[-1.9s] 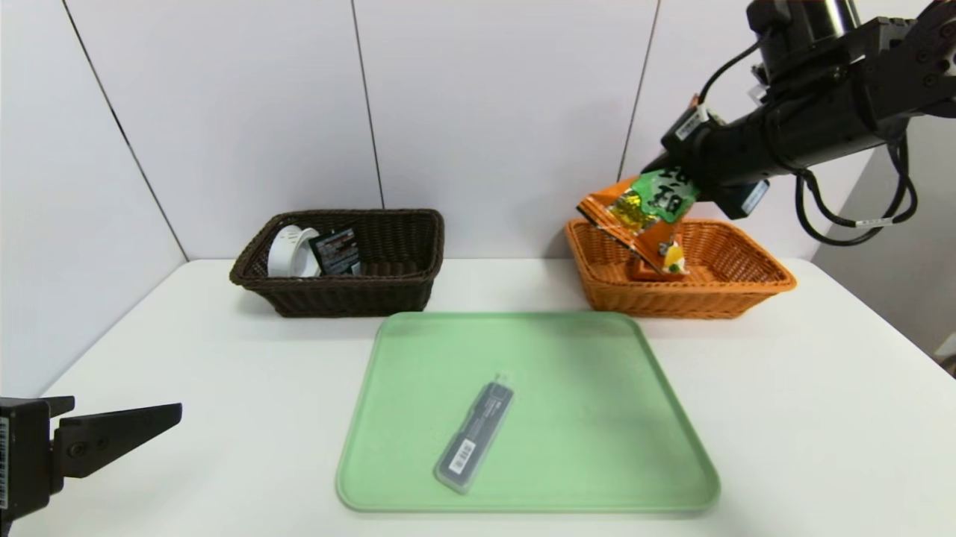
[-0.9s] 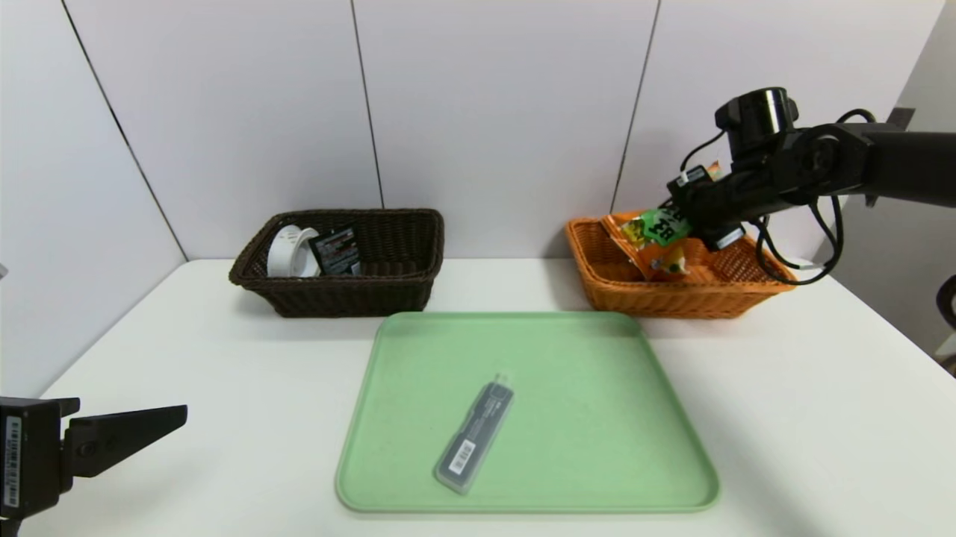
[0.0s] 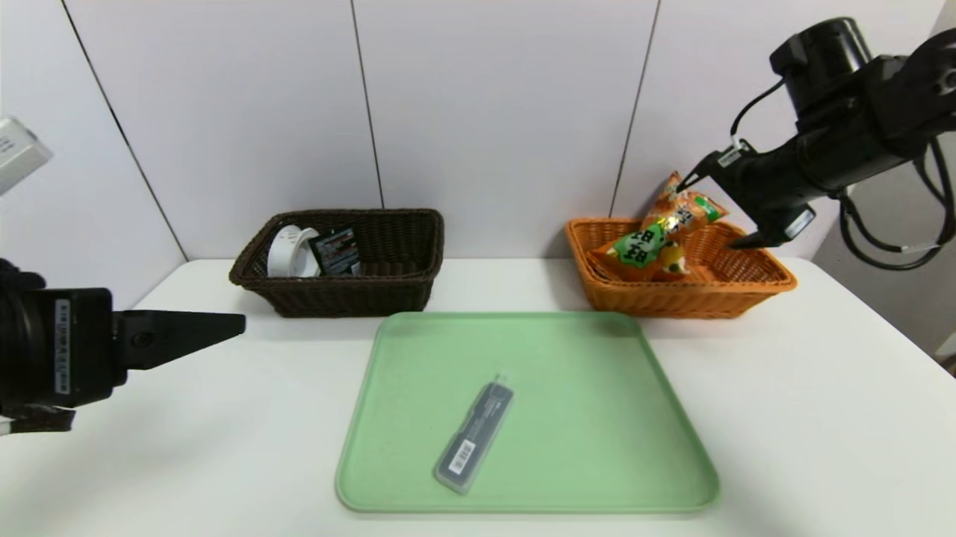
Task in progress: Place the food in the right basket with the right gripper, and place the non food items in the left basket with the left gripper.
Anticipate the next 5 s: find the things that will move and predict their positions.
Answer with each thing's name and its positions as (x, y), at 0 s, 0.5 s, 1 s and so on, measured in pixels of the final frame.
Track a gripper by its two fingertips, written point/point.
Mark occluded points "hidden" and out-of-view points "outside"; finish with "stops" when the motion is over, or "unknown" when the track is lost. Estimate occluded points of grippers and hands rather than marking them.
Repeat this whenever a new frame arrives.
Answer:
slim grey plastic case: (475, 434) (475, 434) (475, 434) (475, 434) (475, 434) (475, 434) (475, 434) (475, 434) (475, 434) (476, 435) (476, 403)
robot's left gripper: (137, 318)/(236, 318) (334, 320)/(427, 344) (443, 351)/(530, 392) (460, 391)/(535, 446) (466, 388)/(535, 436) (449, 401)/(520, 445) (450, 414)/(524, 456) (448, 412)/(521, 453) (457, 416)/(516, 447) (477, 426)/(499, 438) (485, 391)/(509, 402)
robot's right gripper: (684, 193)/(732, 242) (762, 220)/(857, 231) (794, 256)/(892, 255) (789, 271)/(885, 270) (784, 277)/(879, 276) (784, 278)/(878, 277) (787, 277)/(882, 275) (789, 277)/(884, 275) stops

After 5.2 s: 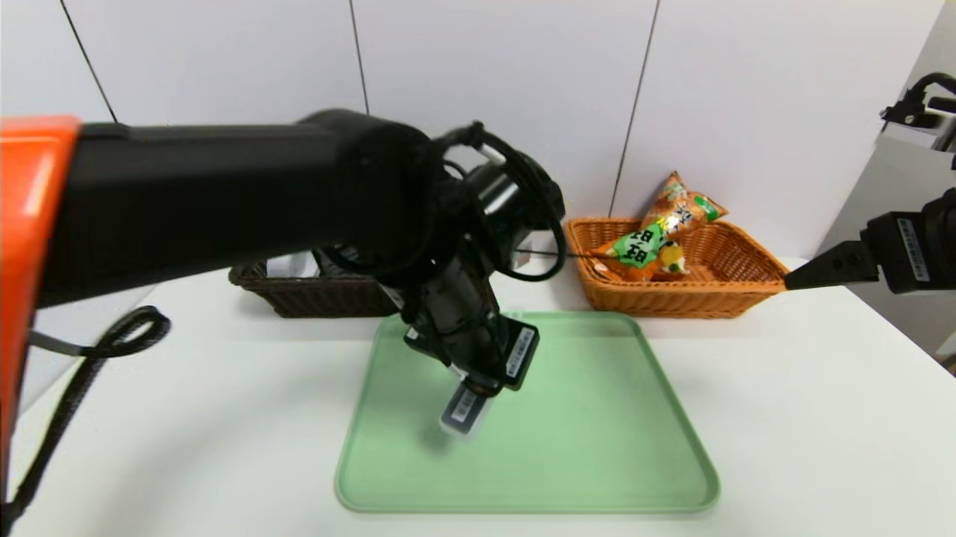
slim grey plastic case: (476, 383) (400, 238) (379, 210) (389, 243) (393, 258) (393, 264) stops
robot's left gripper: (475, 350)/(500, 360) (378, 181)/(403, 179) (367, 181)/(387, 177) (384, 221)/(402, 218) (389, 242)/(407, 240) (386, 238)/(405, 236) (368, 228)/(411, 223) (260, 132)/(335, 123) outside outside outside
robot's right gripper: (795, 286)/(891, 284) (795, 298)/(893, 295) (807, 293)/(906, 291) (810, 294)/(909, 290) (811, 293)/(910, 289) (813, 294)/(913, 290) (817, 294)/(916, 289) (888, 269)/outside outside outside outside

